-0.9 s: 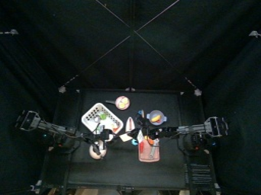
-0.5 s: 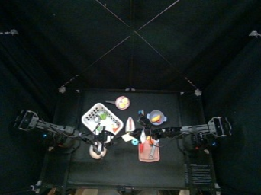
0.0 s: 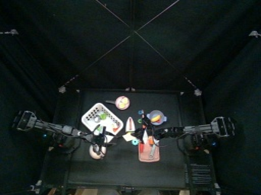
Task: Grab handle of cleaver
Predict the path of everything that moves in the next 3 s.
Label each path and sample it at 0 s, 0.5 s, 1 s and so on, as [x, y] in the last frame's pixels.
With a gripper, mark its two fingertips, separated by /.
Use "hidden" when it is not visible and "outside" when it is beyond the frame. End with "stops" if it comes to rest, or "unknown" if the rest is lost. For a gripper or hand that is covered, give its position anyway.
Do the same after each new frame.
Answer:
robot's left gripper: [117, 136]/[114, 146] [111, 119]/[113, 128] [113, 132]/[111, 142] [113, 134]/[110, 143] [121, 133]/[119, 142] [125, 133]/[123, 141] [124, 135]/[124, 139]
robot's right gripper: [132, 135]/[133, 134] [133, 134]/[134, 132] [135, 134]/[135, 132] [140, 136]/[140, 134] [138, 138]/[138, 135] stops

